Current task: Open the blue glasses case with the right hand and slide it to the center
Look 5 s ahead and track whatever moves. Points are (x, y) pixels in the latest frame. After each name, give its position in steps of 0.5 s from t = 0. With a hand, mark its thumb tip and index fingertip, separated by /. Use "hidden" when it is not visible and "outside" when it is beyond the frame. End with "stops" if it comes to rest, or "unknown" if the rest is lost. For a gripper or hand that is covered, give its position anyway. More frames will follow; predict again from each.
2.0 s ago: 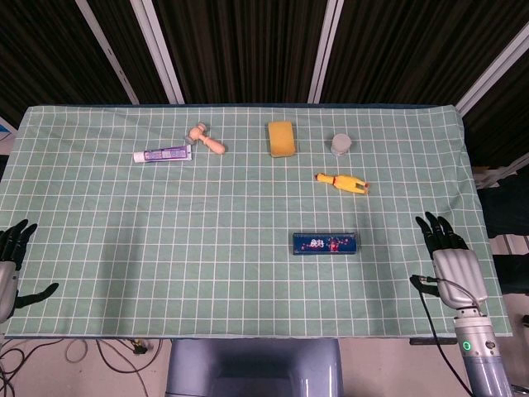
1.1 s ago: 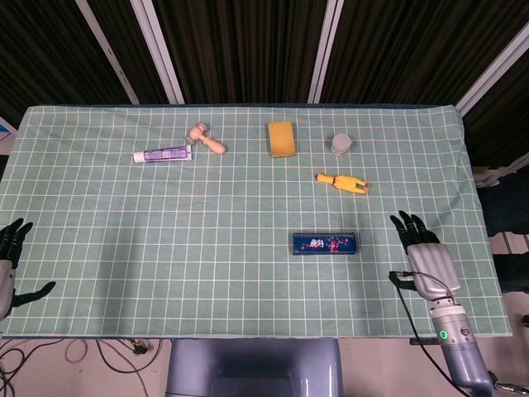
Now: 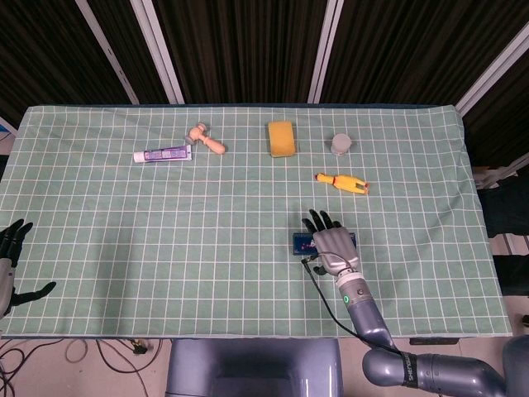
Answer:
blue glasses case: (325, 243) (325, 243) (325, 243) (325, 243) (325, 243) (325, 243) (326, 242) (325, 237) (323, 231) stops
right robot hand: (314, 268)/(303, 219) (312, 265)/(301, 222) (309, 263)/(298, 225) (308, 261)/(298, 227) (308, 258)/(299, 228) (309, 256)/(299, 229) (310, 256)/(300, 229) (300, 241)/(290, 213) (288, 230)/(279, 198) (302, 245)/(293, 212) (315, 262)/(307, 236)

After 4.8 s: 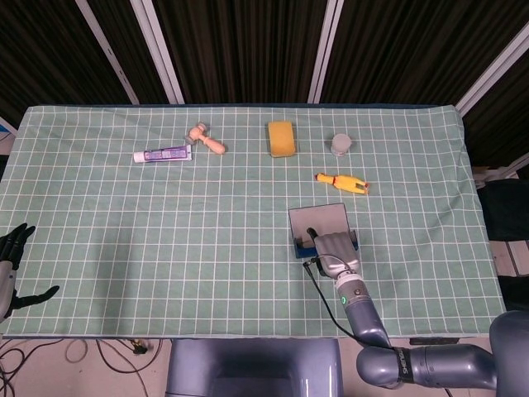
blue glasses case: (323, 231) (320, 235) (325, 246) (336, 258) (355, 263) (365, 260) (369, 254) (371, 250) stops
wire-frame glasses: (323, 241) (321, 246) (332, 251) (346, 254) (361, 251) (367, 248) (370, 243) (370, 239) stops
left robot hand: (59, 286)/(35, 227) (59, 286)/(35, 227) (58, 286)/(33, 226) (58, 285)/(31, 226) (56, 284)/(28, 225) (54, 283)/(25, 224) (53, 283)/(23, 224) (53, 283)/(23, 224) (54, 284)/(26, 225) stops
right robot hand: (317, 258)/(309, 229) (314, 269)/(305, 246) (332, 274)/(327, 256) (357, 275)/(356, 261) (379, 267)/(378, 253) (381, 259)/(383, 245) (375, 250)/(379, 235) (370, 244)/(373, 228) (370, 234)/(373, 213) (371, 227)/(374, 208) (370, 227)/(372, 212)

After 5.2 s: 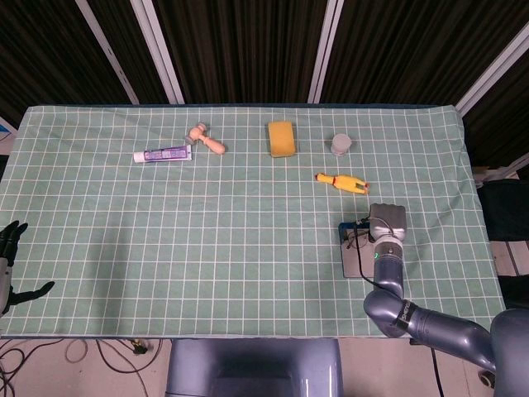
blue glasses case: (371, 250) (371, 250) (367, 252) (354, 255) (328, 255) (302, 247) (291, 242) (281, 235) (279, 227) (279, 222) (280, 219)
wire-frame glasses: (369, 238) (369, 239) (366, 241) (351, 244) (324, 244) (297, 237) (286, 232) (277, 225) (276, 218) (279, 218) (295, 253)
right robot hand: (369, 227)/(371, 213) (369, 229)/(373, 216) (366, 230)/(369, 217) (352, 233)/(355, 219) (323, 233)/(326, 219) (299, 227)/(300, 210) (287, 224)/(286, 208) (278, 219)/(277, 204) (277, 212)/(276, 197) (278, 208)/(279, 193) (279, 205)/(279, 190)

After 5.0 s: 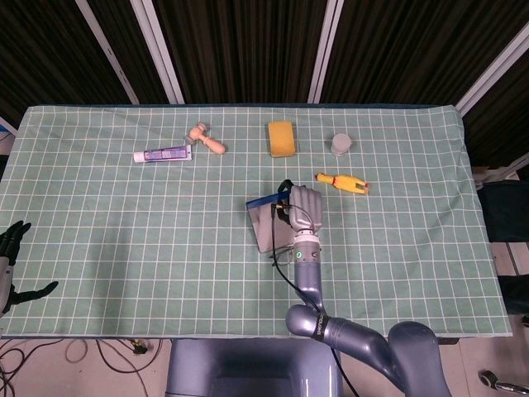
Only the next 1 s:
blue glasses case: (280, 219) (274, 213) (273, 207)
right robot hand: (279, 205)/(279, 190) (273, 198)/(273, 184) (269, 204)/(275, 162)

